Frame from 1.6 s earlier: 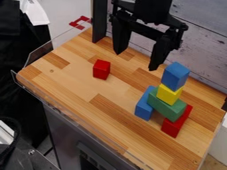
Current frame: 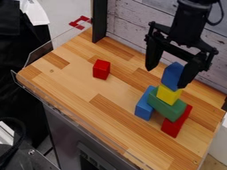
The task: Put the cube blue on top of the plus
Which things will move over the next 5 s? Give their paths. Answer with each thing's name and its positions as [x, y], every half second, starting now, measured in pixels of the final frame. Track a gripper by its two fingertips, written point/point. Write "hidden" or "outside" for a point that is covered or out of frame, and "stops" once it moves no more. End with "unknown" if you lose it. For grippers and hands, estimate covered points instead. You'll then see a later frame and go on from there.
blue cube: [175, 76] [175, 76] [176, 76] [135, 57] [113, 50] [103, 50] [98, 50] [99, 52] [101, 57] [103, 60] [105, 60]
black robot gripper: [149, 70]/[181, 88] [155, 77]/[181, 91] [159, 80]/[182, 91] [118, 64]/[141, 72] [96, 58]/[118, 64] [87, 56]/[106, 61] [83, 55]/[100, 59] [85, 58]/[102, 61] [87, 63]/[104, 66] [88, 66]/[106, 70] [84, 62]/[110, 69]

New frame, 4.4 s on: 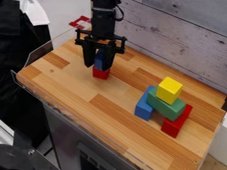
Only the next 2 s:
black robot gripper: [88, 67]/[105, 70] [84, 63]/[109, 69] [79, 37]/[109, 44] [92, 47]/[128, 59] [104, 64]/[142, 79]

